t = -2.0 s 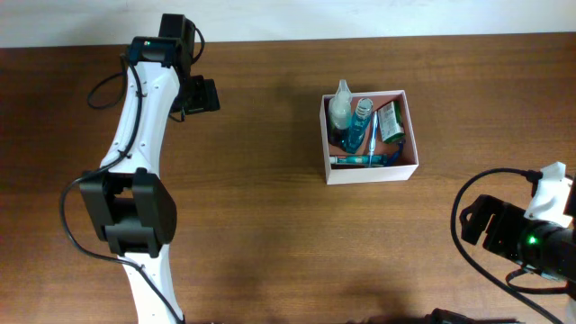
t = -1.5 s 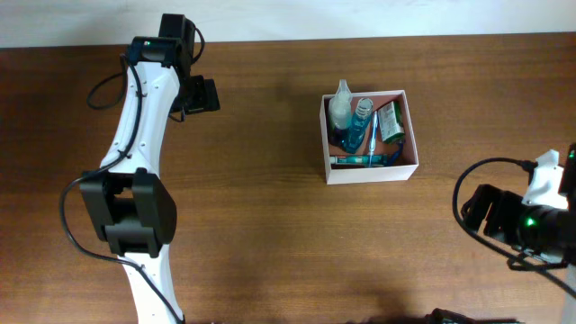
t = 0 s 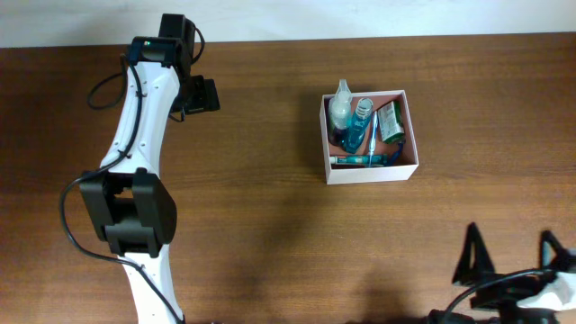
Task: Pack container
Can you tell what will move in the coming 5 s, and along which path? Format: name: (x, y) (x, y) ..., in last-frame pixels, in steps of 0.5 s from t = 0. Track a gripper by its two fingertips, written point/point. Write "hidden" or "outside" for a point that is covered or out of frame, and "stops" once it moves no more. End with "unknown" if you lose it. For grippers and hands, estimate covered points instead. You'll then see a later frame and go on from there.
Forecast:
robot's right gripper: (474, 223)/(540, 229) (441, 211)/(500, 204) (424, 197)/(478, 189) (415, 193)/(464, 186) (413, 191)/(463, 183) (407, 196)/(454, 189) (403, 200)/(448, 195) stops

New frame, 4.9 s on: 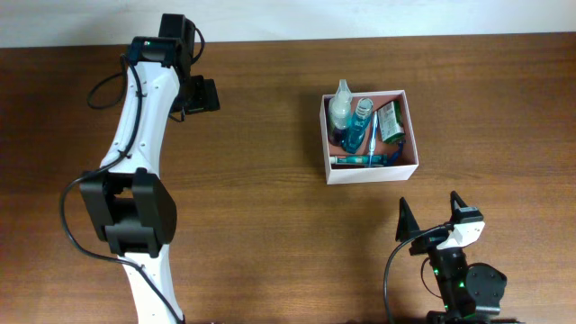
robot's left gripper: (166, 116)/(208, 108) (166, 116)/(208, 108) (164, 129)/(207, 122) (179, 94)/(221, 100) (163, 55)/(213, 66) (139, 9)/(199, 22) (128, 22)/(190, 31) (114, 115)/(178, 124) (110, 167)/(174, 172) (109, 175)/(173, 179) (106, 186)/(172, 190)

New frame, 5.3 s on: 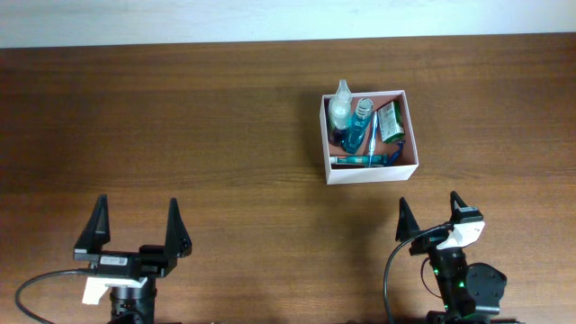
robot's left gripper: (105, 194)/(171, 197) (106, 203)/(172, 206) (132, 193)/(187, 196) (150, 205)/(198, 207) stops

